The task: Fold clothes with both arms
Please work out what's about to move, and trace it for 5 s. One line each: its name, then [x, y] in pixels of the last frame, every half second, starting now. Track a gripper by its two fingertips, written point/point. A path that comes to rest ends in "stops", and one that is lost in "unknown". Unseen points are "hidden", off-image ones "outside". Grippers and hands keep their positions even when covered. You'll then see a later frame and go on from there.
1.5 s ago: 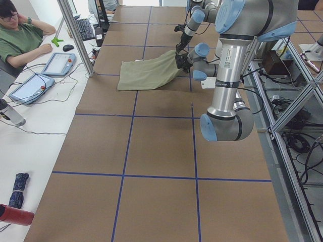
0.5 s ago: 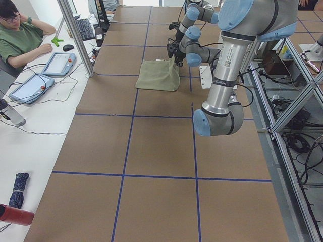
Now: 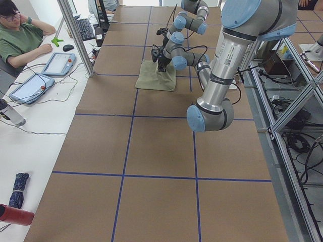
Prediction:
robot's left gripper: [158, 71]/[158, 71] [148, 73]/[148, 73] [142, 77]/[142, 77] [141, 79]/[141, 79] [137, 81]/[138, 74] [136, 84]/[138, 74] [136, 82]/[139, 72] [137, 82]/[139, 71] [141, 84]/[143, 74] [146, 87]/[148, 78] [144, 89]/[147, 81]
robot's right gripper: [159, 56]/[160, 56] [153, 59]/[154, 59] [149, 61]/[149, 61] [147, 63]/[148, 62] [145, 65]/[149, 60] [153, 69]/[156, 63] [150, 69]/[152, 62] [136, 59]/[139, 51] [131, 54]/[134, 48] stops

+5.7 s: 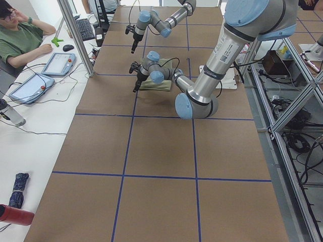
robot's left gripper: [134, 92]/[137, 84] [123, 89]/[127, 81] [117, 83]/[124, 75] [106, 104]/[117, 94] [115, 147]/[123, 132] [124, 171]/[132, 153] [134, 176]/[139, 157] [144, 179]/[149, 160] [144, 175]/[149, 156] stops
robot's right gripper: [132, 53]/[134, 47] [133, 52]/[135, 47] [135, 30]/[135, 23] [144, 5]/outside [157, 3]/outside [163, 3]/outside stops

